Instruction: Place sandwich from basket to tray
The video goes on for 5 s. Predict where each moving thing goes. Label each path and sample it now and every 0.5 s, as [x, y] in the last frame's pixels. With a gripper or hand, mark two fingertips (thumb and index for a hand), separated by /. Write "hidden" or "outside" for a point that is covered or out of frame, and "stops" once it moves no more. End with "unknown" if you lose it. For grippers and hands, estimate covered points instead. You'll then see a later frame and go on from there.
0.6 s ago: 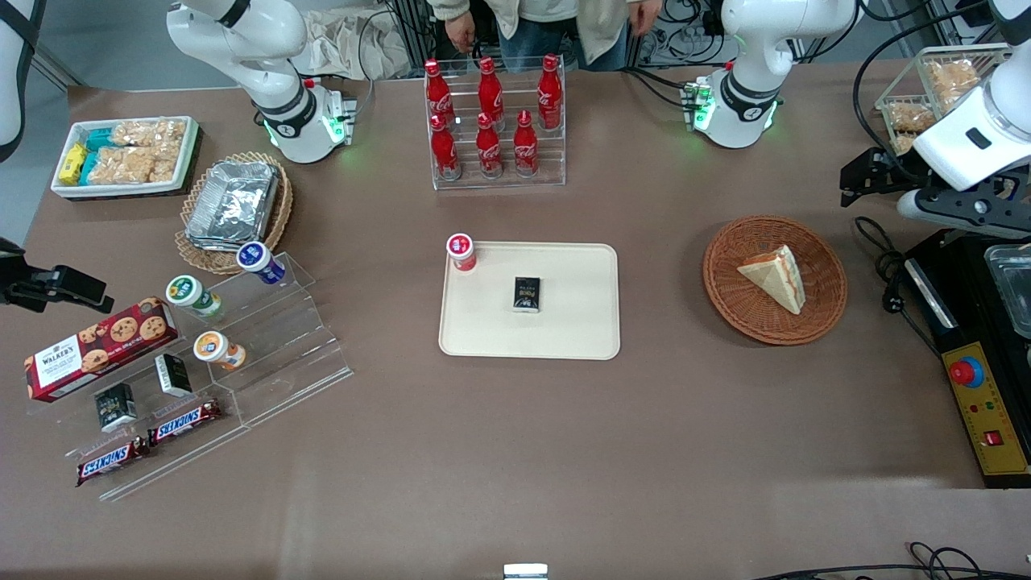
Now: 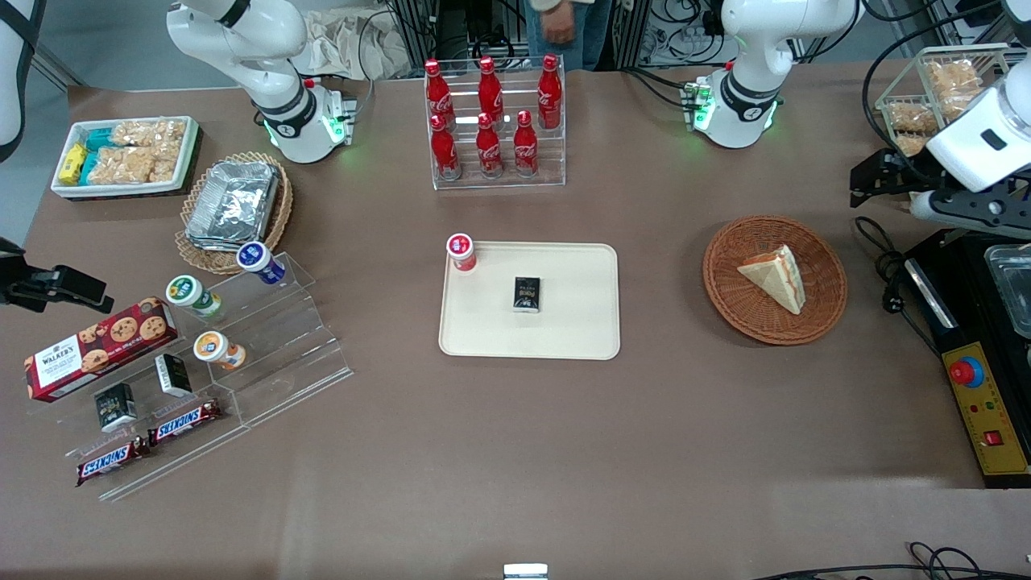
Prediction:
wrapped triangular sandwich: [776, 277] [776, 277] [776, 277] [776, 277] [776, 277] [776, 277] [778, 276] [786, 271] [755, 250] [671, 244] [603, 280]
human hand on the left: [572, 35]/[565, 43] [543, 32]/[538, 41] [514, 31]/[509, 40] [479, 49]/[473, 58] [551, 43]/[544, 53] [532, 29]/[526, 40] [519, 19]/[512, 31] outside outside [462, 16]/[458, 24] [521, 11]/[516, 19]
human hand on the right: outside outside outside [619, 18]/[625, 29] [659, 10]/[664, 18] [650, 13]/[656, 22] [629, 17]/[636, 27] [574, 22]/[581, 30] [554, 17]/[561, 25] [562, 10]/[569, 16] outside
gripper: [852, 201]/[918, 214] [862, 211]/[920, 198] [843, 195]/[886, 165] [827, 229]/[859, 194] [794, 259]/[819, 225] [775, 275]/[798, 243] [767, 278]/[787, 250] [768, 276]/[778, 264] [772, 224]/[783, 220] [663, 207]/[676, 206] [586, 258]/[597, 258]

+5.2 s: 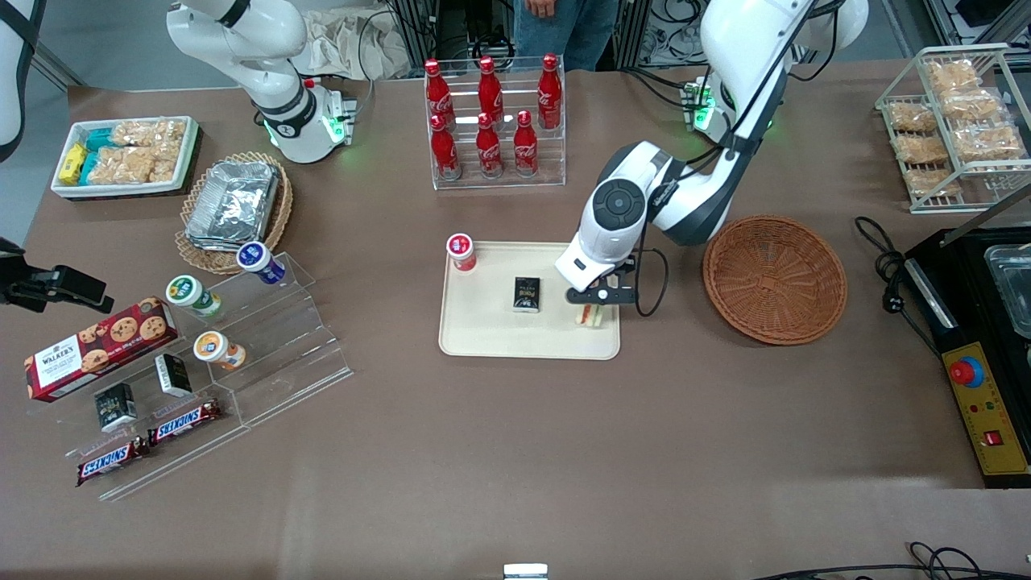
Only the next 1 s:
human hand on the left: [553, 10]/[546, 18] [522, 28]/[516, 37] [492, 46]/[487, 55]

